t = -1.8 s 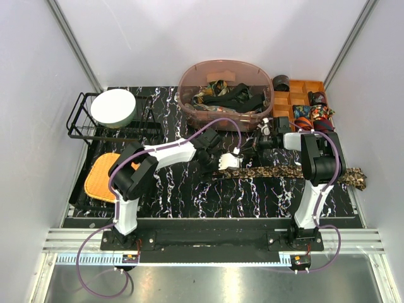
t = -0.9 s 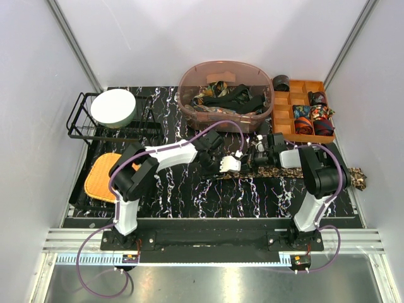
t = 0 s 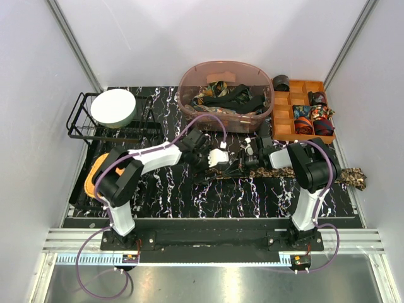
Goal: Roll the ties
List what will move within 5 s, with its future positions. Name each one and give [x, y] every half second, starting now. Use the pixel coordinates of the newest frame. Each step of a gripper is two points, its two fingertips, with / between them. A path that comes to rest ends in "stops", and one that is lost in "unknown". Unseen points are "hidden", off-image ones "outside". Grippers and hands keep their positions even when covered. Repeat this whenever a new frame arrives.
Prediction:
left gripper: [212, 180]/[215, 169] [211, 178]/[214, 168] [210, 178]/[214, 168] [212, 181]/[215, 171] [214, 179]/[217, 172] [217, 177]/[217, 172] [217, 176]/[217, 171] [212, 177]/[215, 169] [212, 174]/[216, 165] [212, 174]/[215, 165] [213, 171]/[217, 162]

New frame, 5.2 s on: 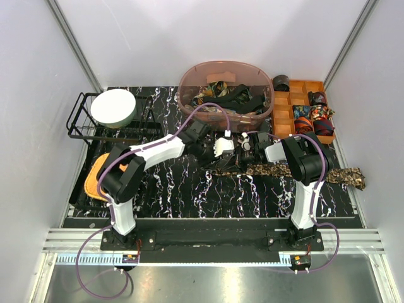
left gripper: [214, 169]/[218, 160] [223, 172]/[226, 164] [222, 172]/[223, 167] [222, 172]/[223, 167] [222, 172]/[223, 167] [220, 173]/[222, 167] [214, 173]/[218, 165] [214, 174]/[218, 164] [218, 173]/[222, 163] [225, 172]/[227, 163] [225, 171]/[226, 165]
right gripper: [222, 170]/[223, 168] [222, 170]/[223, 168] [227, 170]/[228, 166] [231, 169]/[232, 163] [229, 170]/[230, 164] [227, 170]/[228, 166] [226, 170]/[227, 166] [225, 169]/[227, 167] [225, 169]/[227, 167] [227, 169]/[228, 166] [232, 168]/[233, 163]

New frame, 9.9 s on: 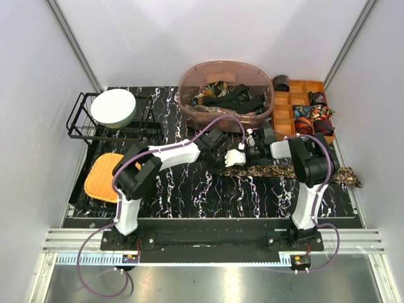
right gripper: [233, 167]/[234, 159] [230, 168]/[230, 161] [230, 169]/[230, 162] [228, 169]/[229, 163] [227, 170]/[228, 164] [226, 170]/[227, 164] [226, 170]/[227, 166] [226, 170]/[227, 167] [226, 170]/[228, 167] [228, 170]/[229, 166] [234, 169]/[234, 164]

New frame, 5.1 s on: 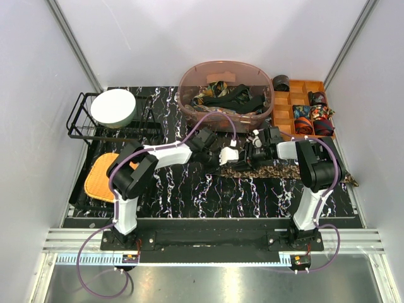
left gripper: [222, 172]/[222, 167] [220, 172]/[221, 167] [217, 173]/[219, 166] [214, 174]/[216, 167] [214, 173]/[216, 167] [215, 173]/[217, 167] [214, 173]/[217, 166] [214, 174]/[217, 165] stops
right gripper: [235, 169]/[234, 163] [230, 170]/[230, 165] [225, 171]/[225, 167] [223, 171]/[223, 166] [223, 171]/[222, 165] [221, 171]/[221, 166] [219, 171]/[220, 167] [220, 171]/[221, 168] stops

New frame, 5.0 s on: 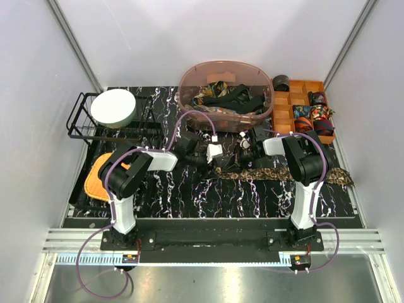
brown floral patterned tie: [282, 174] [283, 174] [283, 173] [282, 172] [282, 172] [282, 172] [282, 172] [282, 172] [284, 172] [290, 170] [292, 170]
left gripper: [216, 177]/[217, 166] [219, 174]/[220, 168] [220, 174]/[221, 169] [211, 176]/[213, 166] [211, 177]/[214, 166] [213, 174]/[217, 165] [218, 173]/[221, 163] [222, 173]/[225, 163] [226, 172]/[228, 164] [231, 169]/[232, 163] [235, 169]/[235, 163]
right gripper: [222, 171]/[223, 169] [224, 170]/[225, 167] [228, 170]/[228, 164] [225, 170]/[226, 167] [224, 170]/[225, 168] [224, 170]/[225, 168] [224, 170]/[225, 168] [224, 170]/[225, 168] [227, 169]/[229, 167] [237, 166]/[238, 163] [242, 165]/[244, 161]

